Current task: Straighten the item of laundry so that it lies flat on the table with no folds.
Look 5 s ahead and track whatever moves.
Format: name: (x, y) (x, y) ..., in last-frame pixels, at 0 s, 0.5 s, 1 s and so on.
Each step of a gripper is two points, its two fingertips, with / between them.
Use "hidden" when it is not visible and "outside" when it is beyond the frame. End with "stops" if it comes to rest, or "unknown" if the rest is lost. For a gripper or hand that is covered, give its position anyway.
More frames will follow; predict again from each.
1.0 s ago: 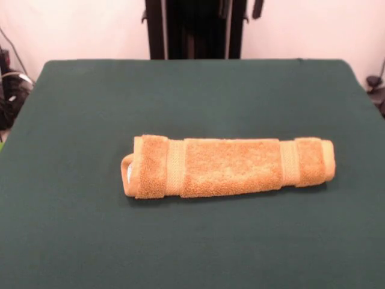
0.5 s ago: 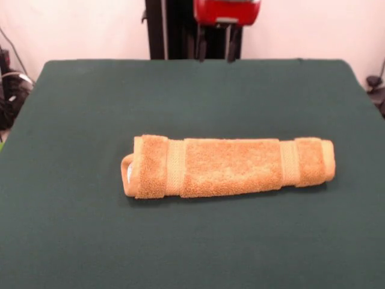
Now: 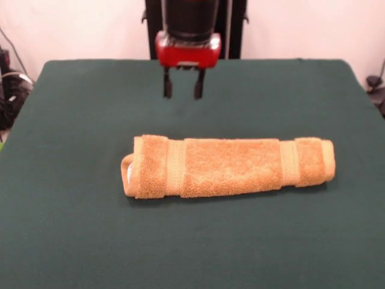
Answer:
orange towel: (224, 166) (224, 166) (224, 166) (224, 168) (224, 169) (224, 170) (225, 168) (229, 164) (234, 159) (237, 158) (251, 165)
red gripper with black fingers: (168, 98)/(197, 99) (144, 130)/(174, 129) (137, 148)/(170, 145) (132, 151)/(164, 145) (118, 153)/(152, 145) (112, 173)/(145, 165) (128, 178)/(161, 170) (156, 163)/(189, 153) (174, 151)/(203, 140) (186, 152)/(212, 143) (221, 156)/(239, 151)

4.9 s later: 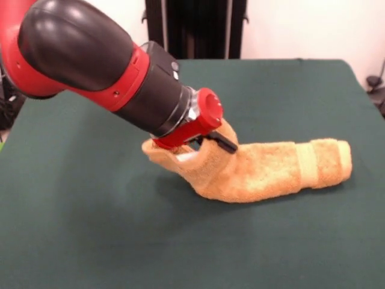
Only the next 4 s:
orange towel: (247, 165) (265, 166) (275, 161) (285, 164) (273, 166) (257, 139) (231, 115) (202, 102) (182, 95)
red gripper with black fingers: (215, 156)/(235, 151) (247, 156)/(259, 155) (267, 141)/(276, 142) (286, 135)/(296, 137) (264, 117)/(271, 119) (228, 85)/(233, 86) (196, 62)/(201, 62) (162, 50)/(166, 51) (137, 43)/(141, 44)

